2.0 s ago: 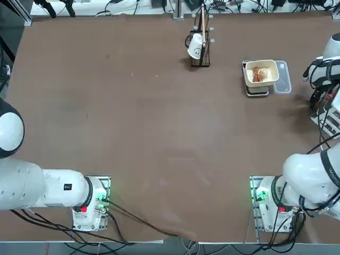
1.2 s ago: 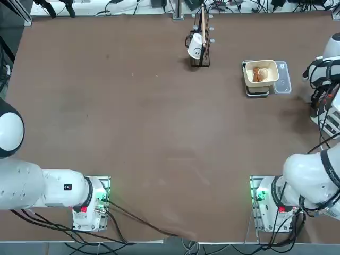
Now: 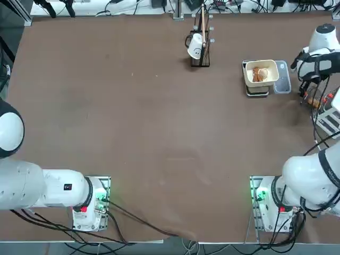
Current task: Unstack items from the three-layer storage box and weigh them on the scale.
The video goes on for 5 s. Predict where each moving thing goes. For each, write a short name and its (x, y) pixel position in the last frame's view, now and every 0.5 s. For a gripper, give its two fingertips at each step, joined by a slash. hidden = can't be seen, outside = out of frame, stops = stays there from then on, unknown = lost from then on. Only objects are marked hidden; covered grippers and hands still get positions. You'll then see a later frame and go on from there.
golden-brown food piece: (313, 101) (310, 99) (309, 97) (309, 98) (309, 98) (309, 98) (309, 98) (309, 99) (310, 98) (311, 92) (312, 87)
right gripper: (301, 95)/(303, 96) (297, 91)/(300, 93) (293, 87)/(296, 88) (294, 84)/(297, 85) (304, 85)/(307, 86) (307, 95)/(310, 96) (306, 99)/(309, 101) (304, 100)/(307, 102) (304, 99)/(307, 101) (304, 94)/(307, 96) (305, 89)/(308, 90)

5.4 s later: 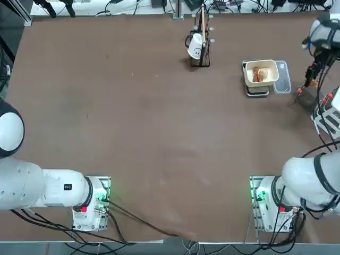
clear drawer with red knob: (309, 99) (309, 99) (309, 99) (309, 99) (309, 99) (309, 99) (310, 99) (314, 102) (321, 108) (324, 110) (325, 111)
golden-brown food piece: (312, 82) (285, 74) (268, 70) (262, 73) stops
right gripper: (305, 86)/(309, 87) (279, 75)/(285, 74) (262, 70)/(270, 68) (267, 67)/(279, 65) (294, 75)/(296, 75) (293, 89)/(296, 88) (294, 95)/(297, 96) (299, 98)/(301, 99) (307, 104)/(309, 106) (310, 108)/(313, 109) (311, 108)/(314, 110)

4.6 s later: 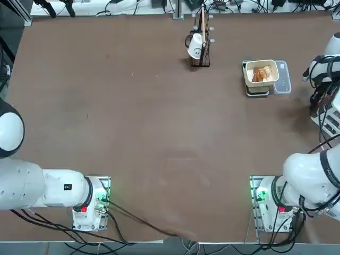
right gripper: (311, 108)/(313, 110) (311, 108)/(314, 110) (310, 101)/(312, 103) (306, 78)/(310, 78) (297, 49)/(307, 51) (299, 34)/(314, 37) (295, 25)/(314, 27) (286, 24)/(305, 24) (284, 27)/(303, 28) stops

